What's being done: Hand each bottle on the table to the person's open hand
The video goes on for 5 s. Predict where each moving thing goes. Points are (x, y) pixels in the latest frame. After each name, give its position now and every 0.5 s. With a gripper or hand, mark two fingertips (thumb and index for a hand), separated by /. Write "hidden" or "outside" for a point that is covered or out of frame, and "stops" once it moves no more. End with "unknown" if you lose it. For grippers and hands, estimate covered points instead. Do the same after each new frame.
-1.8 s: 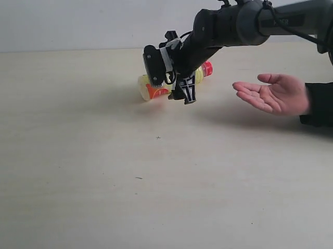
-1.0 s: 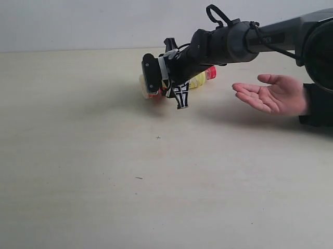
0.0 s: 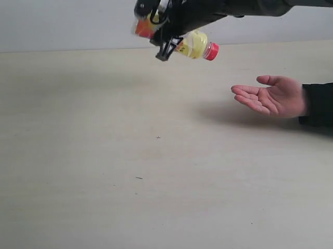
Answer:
yellow bottle with red cap: (175, 39) (244, 39) (268, 56) (266, 80) (272, 81) (273, 80) (273, 81) (273, 80) (291, 67) (317, 53) hidden
person's hand: (257, 79)/(232, 88) (257, 78)/(232, 87) (258, 78)/(232, 85) (260, 78)/(233, 83) (263, 77)/(234, 82) (265, 76)/(234, 82) (268, 78)/(234, 85) (271, 79)/(234, 86) (291, 68)/(257, 73) (320, 54)/(289, 57) outside
robot's right gripper: (153, 42)/(163, 19) (212, 14)/outside (258, 48)/(288, 41) (241, 66)/(269, 63) (249, 66)/(277, 62) (249, 66)/(277, 61) (244, 67)/(283, 60) (244, 52)/(286, 45) (251, 4)/outside outside outside

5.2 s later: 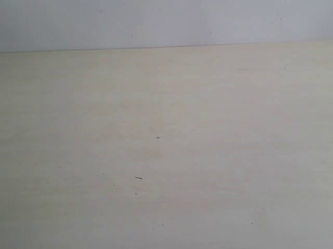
robot's right gripper: outside (319, 68)/(320, 68) (319, 70)/(319, 70) (329, 38)/(330, 38) outside outside outside outside outside outside outside

